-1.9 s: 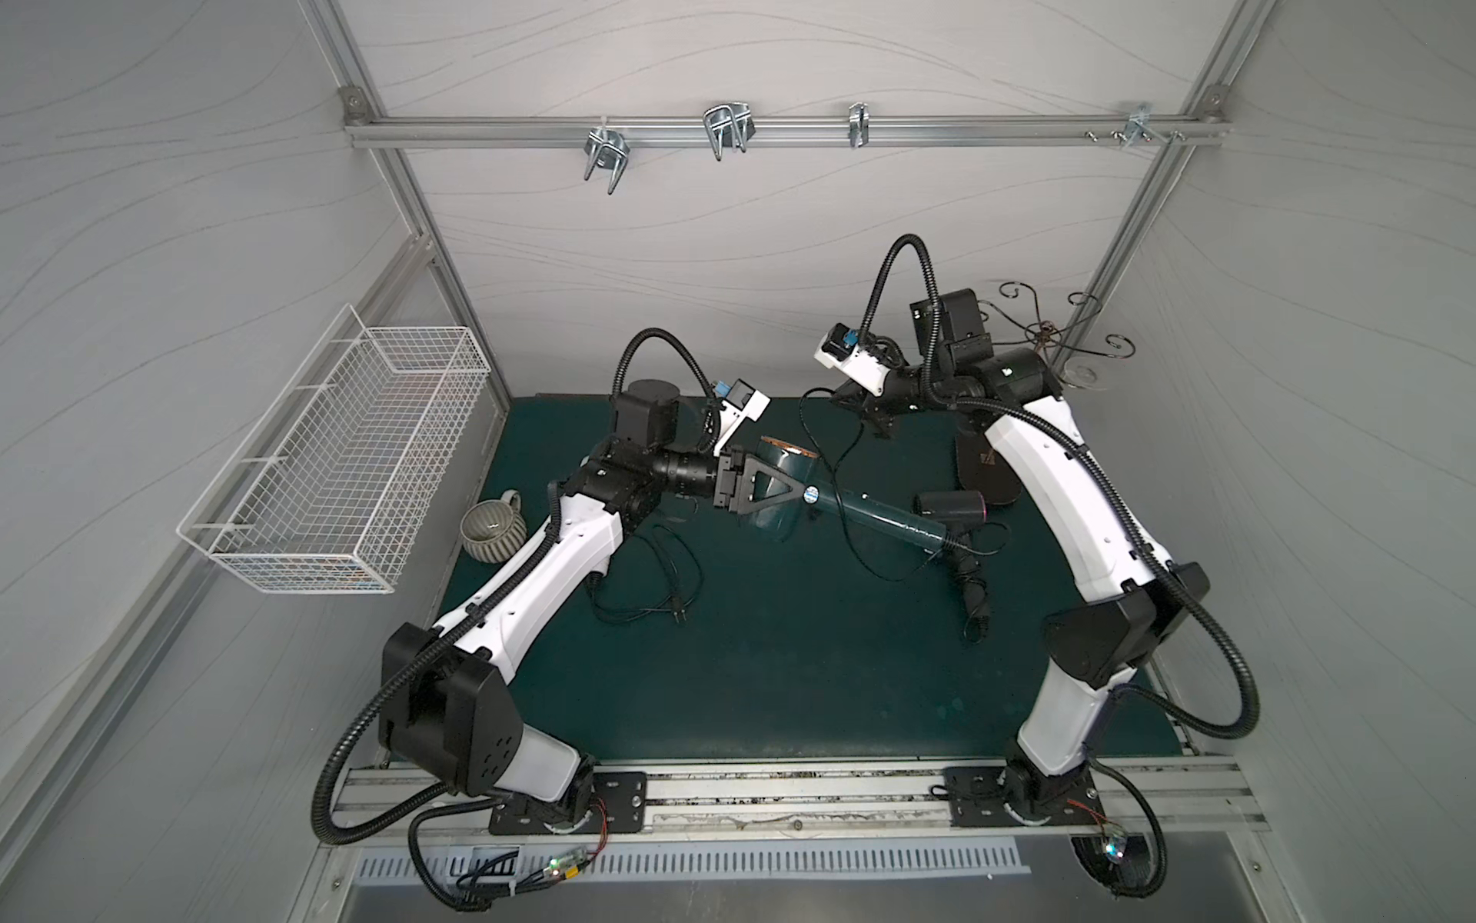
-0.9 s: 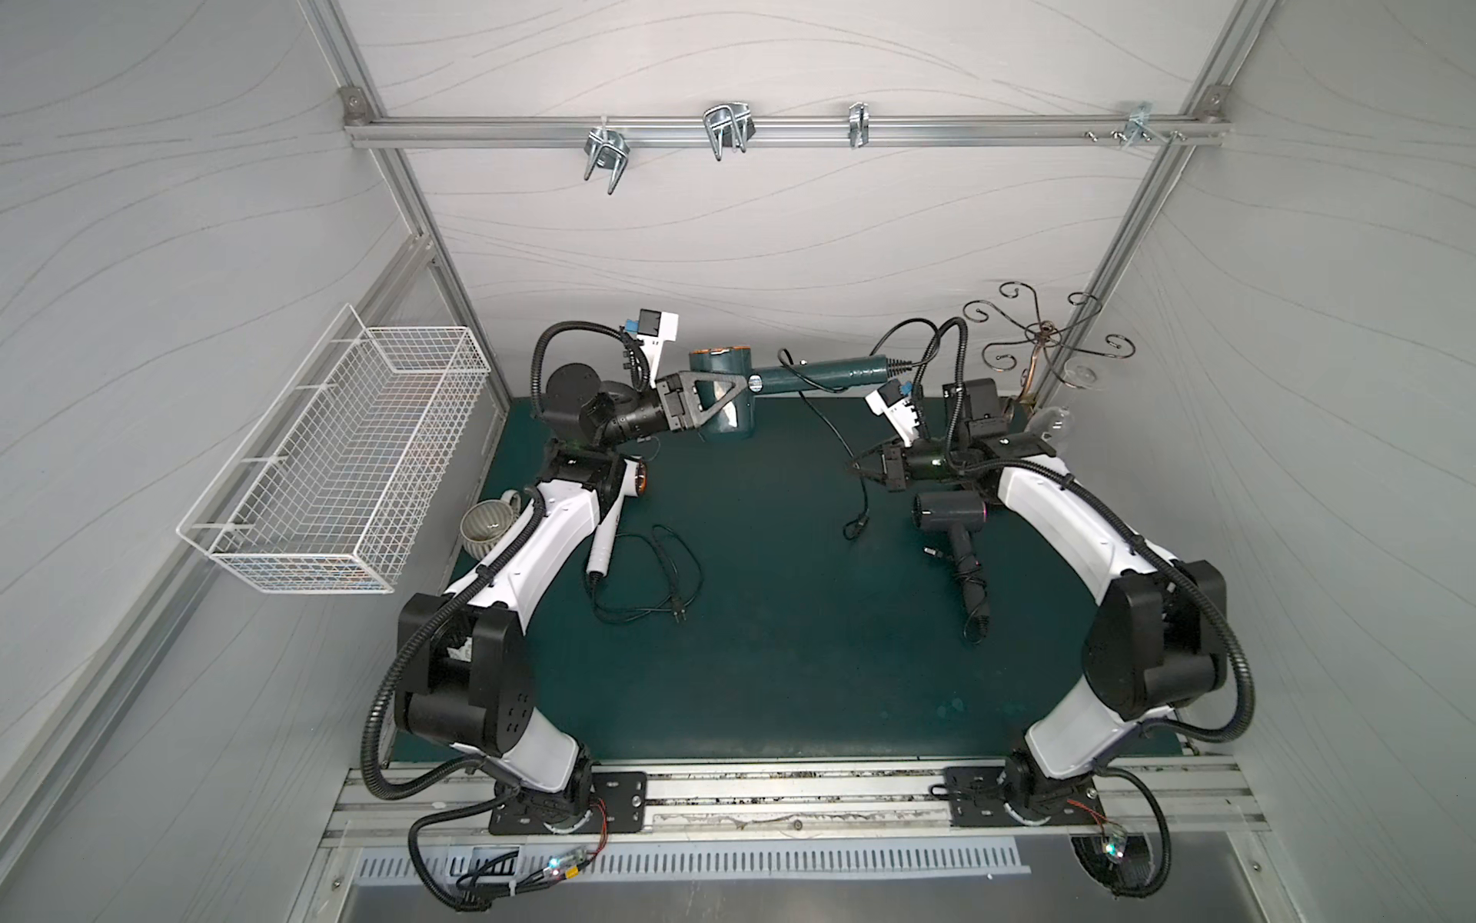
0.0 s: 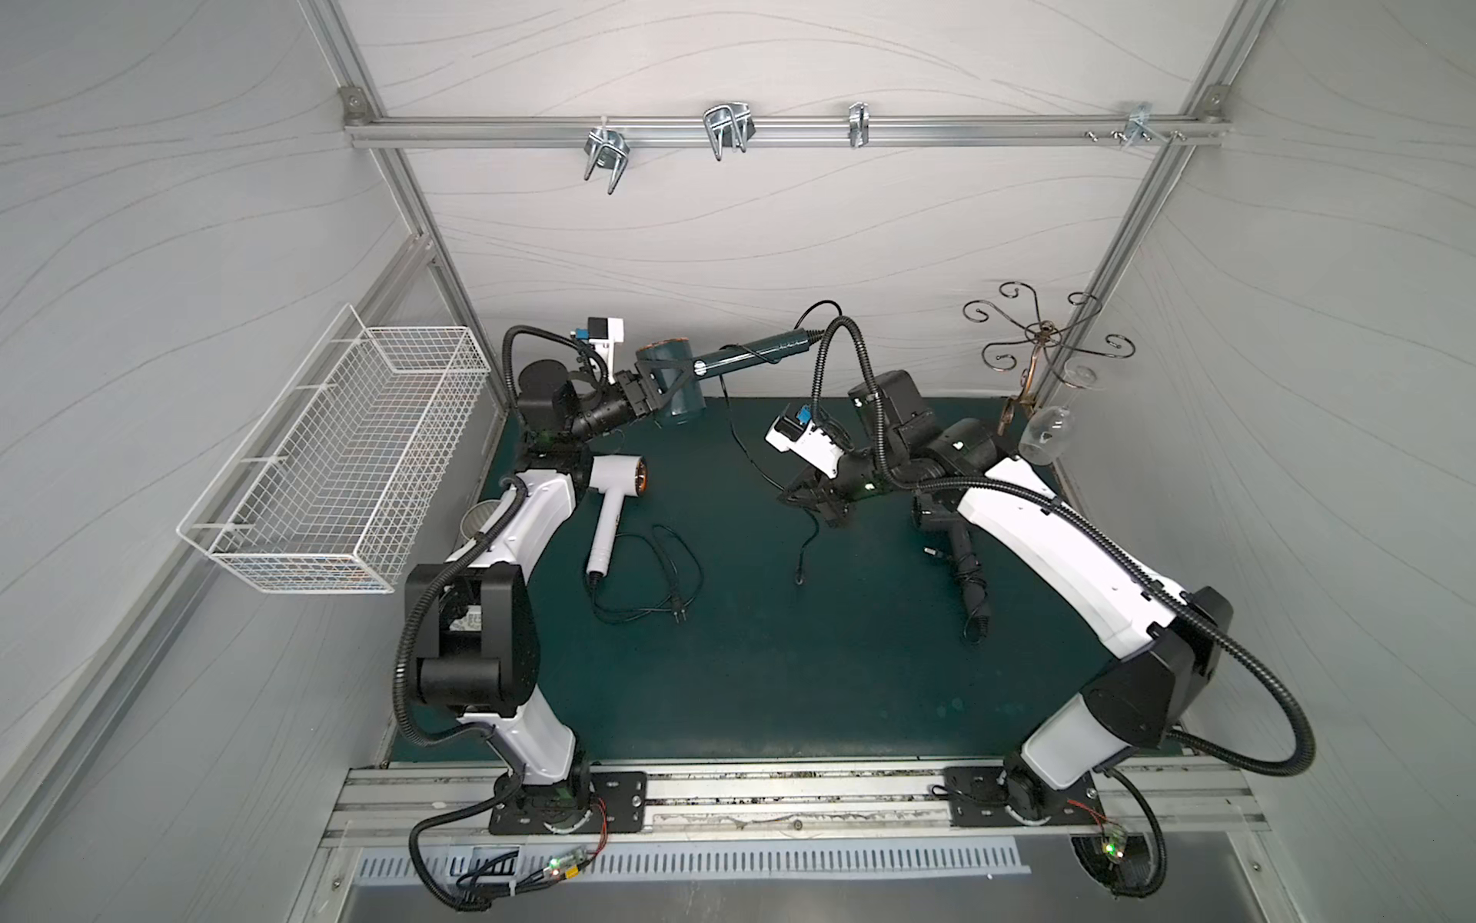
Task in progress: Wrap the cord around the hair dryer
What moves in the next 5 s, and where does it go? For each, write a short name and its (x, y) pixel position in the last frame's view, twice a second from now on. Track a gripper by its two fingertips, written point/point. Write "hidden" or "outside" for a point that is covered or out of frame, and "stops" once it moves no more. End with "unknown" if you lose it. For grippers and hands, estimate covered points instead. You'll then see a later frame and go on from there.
dark green hair dryer: (715, 369) (713, 404) (731, 425) (760, 450) (777, 488) (800, 504) (823, 510) (819, 441) (777, 369) (782, 321) (777, 310)
left gripper: (687, 376)/(685, 392) (690, 411)/(687, 425) (710, 425)/(706, 438) (741, 447)/(734, 458) (758, 483)/(751, 492) (779, 497)/(769, 505) (798, 498)/(786, 505) (782, 432)/(773, 443) (743, 365)/(736, 381) (745, 316)/(738, 335) (739, 307)/(732, 326)
right gripper: (779, 496)/(782, 501) (775, 480)/(777, 485) (779, 459)/(782, 464) (783, 432)/(785, 436) (806, 371)/(809, 375) (809, 347)/(812, 351) (844, 337)/(846, 342) (860, 365)/(863, 369) (856, 422)/(858, 427) (833, 436)/(835, 441) (803, 454)/(805, 459)

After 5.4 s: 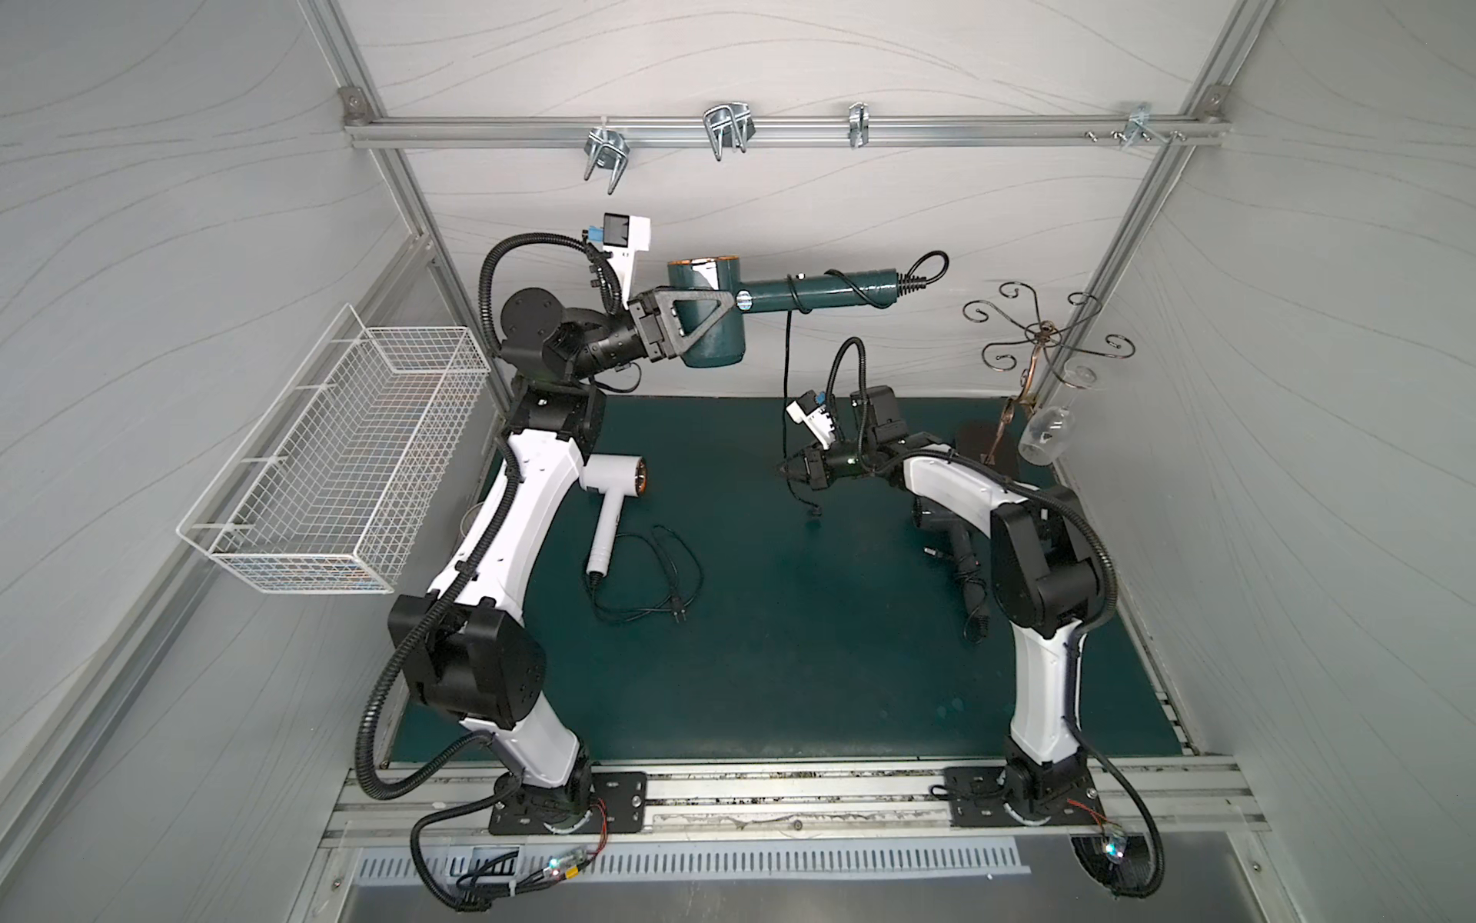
dark green hair dryer: (773, 302) (724, 305) (728, 367) (773, 449) (806, 469) (809, 397) (806, 364) (804, 332) (776, 311) (735, 309) (715, 354)
left gripper: (733, 300)/(726, 318) (691, 306)/(686, 324) (705, 368)/(699, 381) (753, 443)/(745, 453) (779, 460)/(770, 469) (772, 391)/(763, 405) (769, 359)/(761, 375) (767, 327)/(760, 344) (742, 307)/(735, 327) (702, 309)/(696, 328) (691, 355)/(687, 370)
right gripper: (779, 468)/(782, 473) (796, 497)/(798, 502) (810, 478)/(813, 482) (821, 420)/(823, 424) (835, 397)/(837, 402) (847, 450)/(849, 455) (828, 464)/(830, 468) (808, 477)/(810, 482) (802, 499)/(805, 503) (798, 538)/(800, 542) (796, 521)/(798, 526)

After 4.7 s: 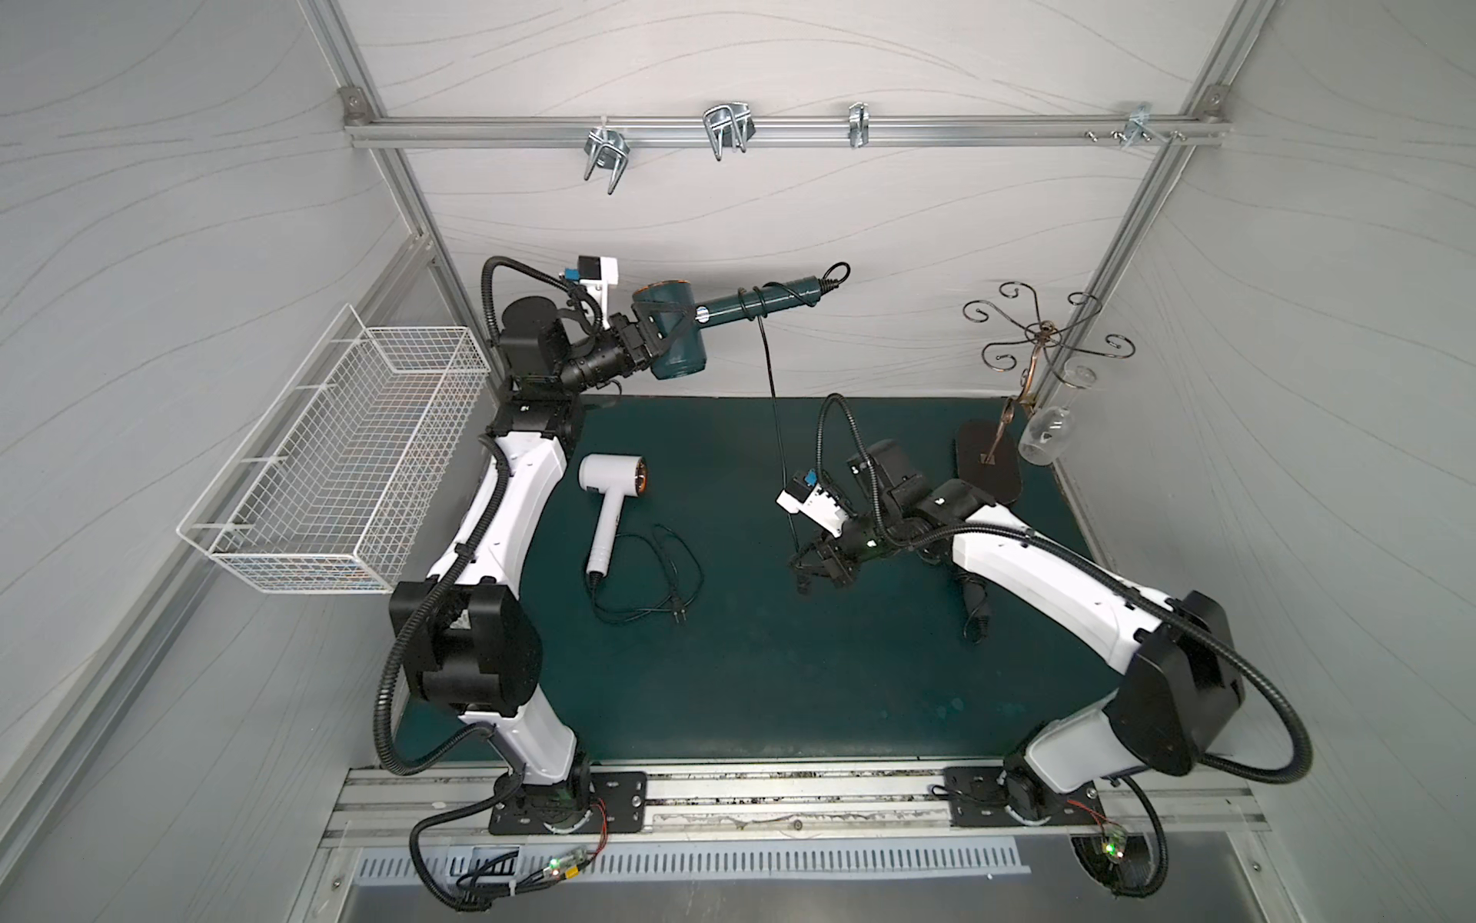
dark green hair dryer: (720, 316) (713, 378) (784, 468) (809, 463) (788, 418) (759, 390) (748, 420) (772, 479) (785, 496) (788, 486) (793, 477)
left gripper: (687, 321)/(683, 337) (694, 378)/(690, 392) (761, 459)/(752, 471) (775, 452)/(766, 463) (756, 411)/(748, 425) (731, 387)/(724, 403) (726, 414)/(719, 429) (752, 471)/(744, 481) (760, 484)/(750, 493) (762, 475)/(753, 485) (764, 467)/(755, 476)
right gripper: (789, 563)/(791, 568) (800, 494)/(803, 498) (816, 402)/(819, 406) (850, 400)/(852, 405) (856, 444)/(859, 448) (829, 494)/(832, 498) (789, 513)/(791, 518) (799, 472)/(801, 476) (828, 461)/(830, 465) (839, 475)/(842, 481) (850, 475)/(854, 484)

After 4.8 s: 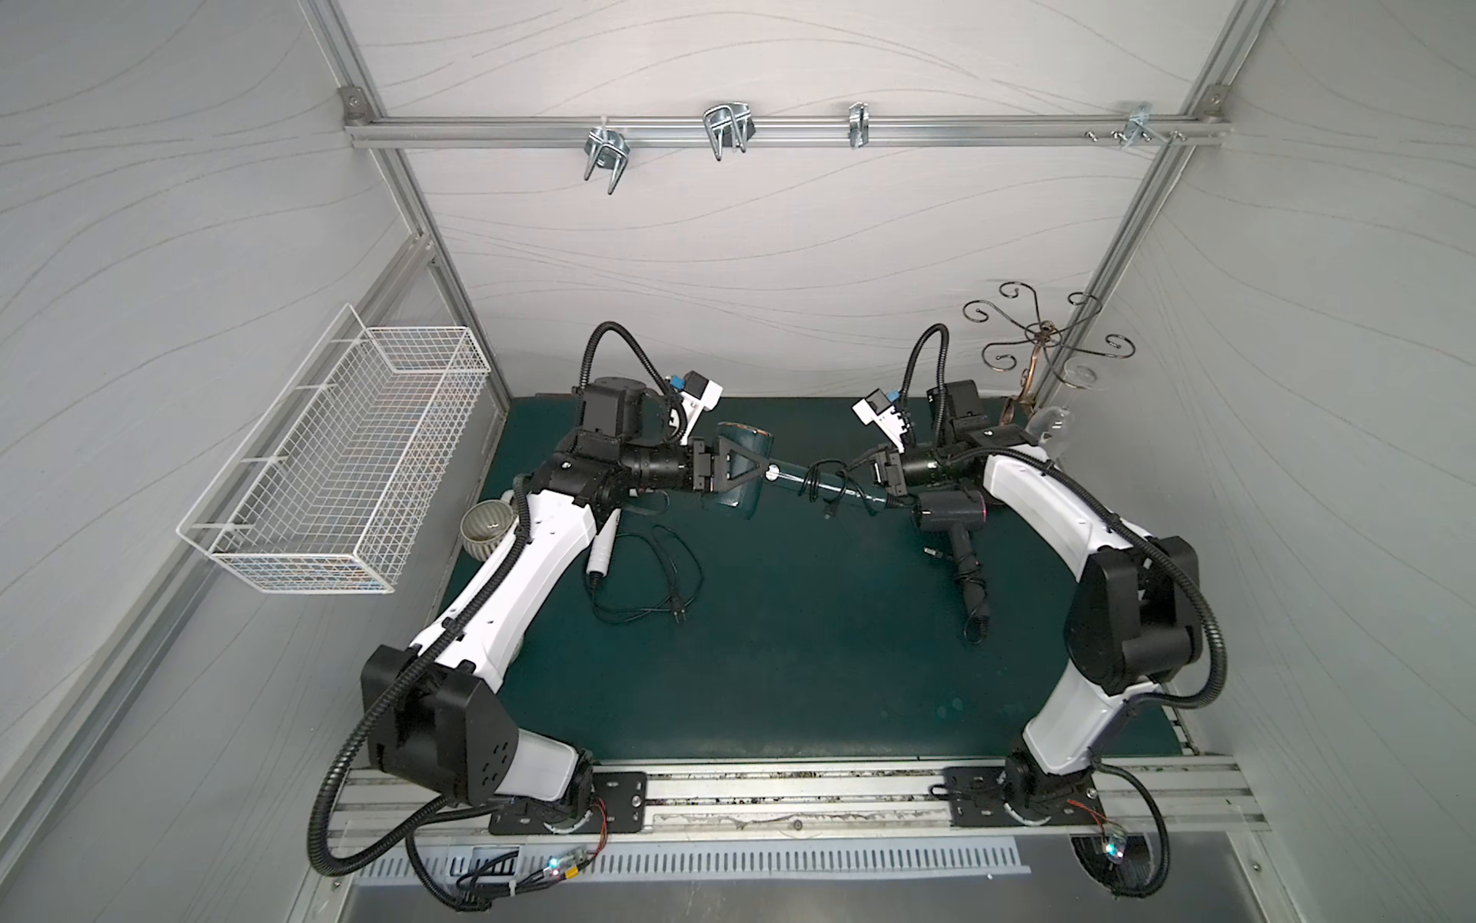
dark green hair dryer: (791, 478) (795, 476) (796, 471) (784, 460) (784, 468) (786, 483) (788, 489) (789, 495) (795, 494) (803, 492) (822, 517)
right gripper: (846, 468)/(849, 475) (855, 484)/(861, 496) (864, 503)/(874, 518) (893, 509)/(904, 525) (910, 473)/(919, 491) (871, 474)/(882, 493) (821, 510)/(833, 528) (810, 517)/(822, 532) (812, 515)/(822, 528) (816, 513)/(823, 524) (829, 538)/(839, 548)

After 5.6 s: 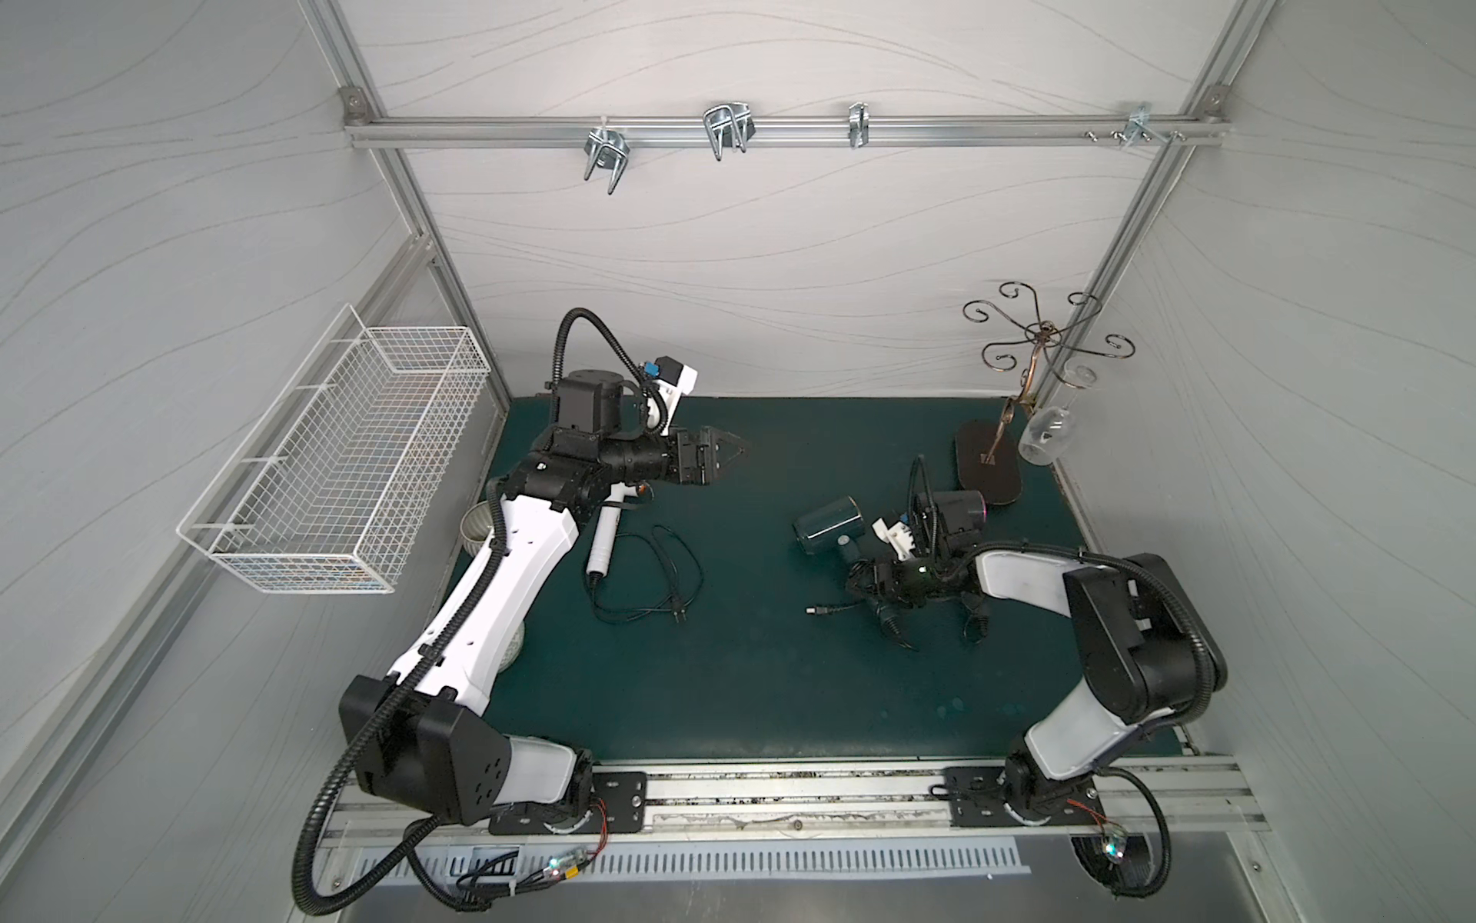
left gripper: (750, 448)/(736, 464) (750, 448)/(736, 464) (748, 450)/(734, 467) (728, 458)/(717, 473) (676, 481)/(680, 490) (610, 513)/(636, 514) (595, 515)/(625, 515) (591, 511)/(623, 511) (598, 510)/(621, 510) (609, 511)/(630, 512) (620, 512)/(641, 514)
right gripper: (849, 577)/(863, 584) (857, 579)/(871, 595) (857, 553)/(870, 572) (840, 520)/(851, 539) (833, 508)/(842, 526) (836, 506)/(846, 522) (840, 504)/(849, 521) (843, 503)/(853, 519) (844, 503)/(853, 519) (839, 503)/(848, 519) (832, 503)/(841, 519)

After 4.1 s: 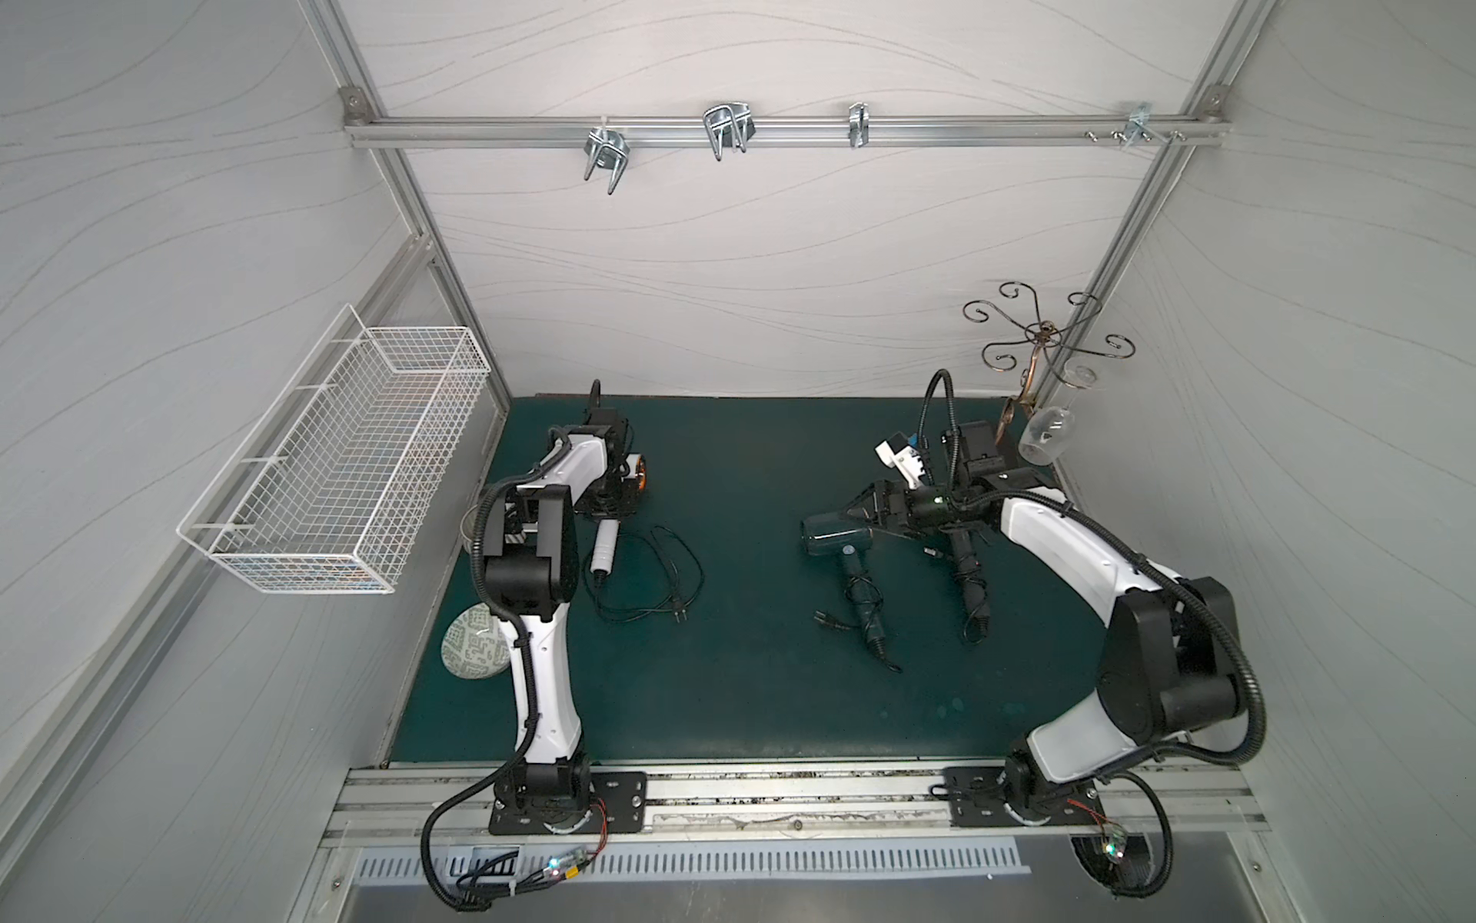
white hair dryer: (611, 503) (623, 502) (634, 501) (637, 509) (639, 512) (637, 512) (660, 491) (698, 455) (718, 440) stops
left gripper: (600, 510)/(620, 510) (611, 511)/(632, 512) (623, 512)/(643, 515) (624, 527)/(645, 528) (625, 538)/(646, 538) (627, 541)/(648, 541) (649, 526)/(670, 527) (685, 500)/(705, 502) (703, 490)/(723, 492) (713, 491)/(733, 494) (715, 491)/(736, 494)
right gripper: (844, 503)/(853, 519) (837, 503)/(846, 519) (830, 503)/(839, 519) (830, 503)/(839, 519) (830, 503)/(839, 519) (830, 503)/(839, 519) (806, 490)/(815, 505) (765, 469)/(774, 481) (738, 452)/(747, 464) (717, 443)/(726, 457) (720, 441)/(726, 452)

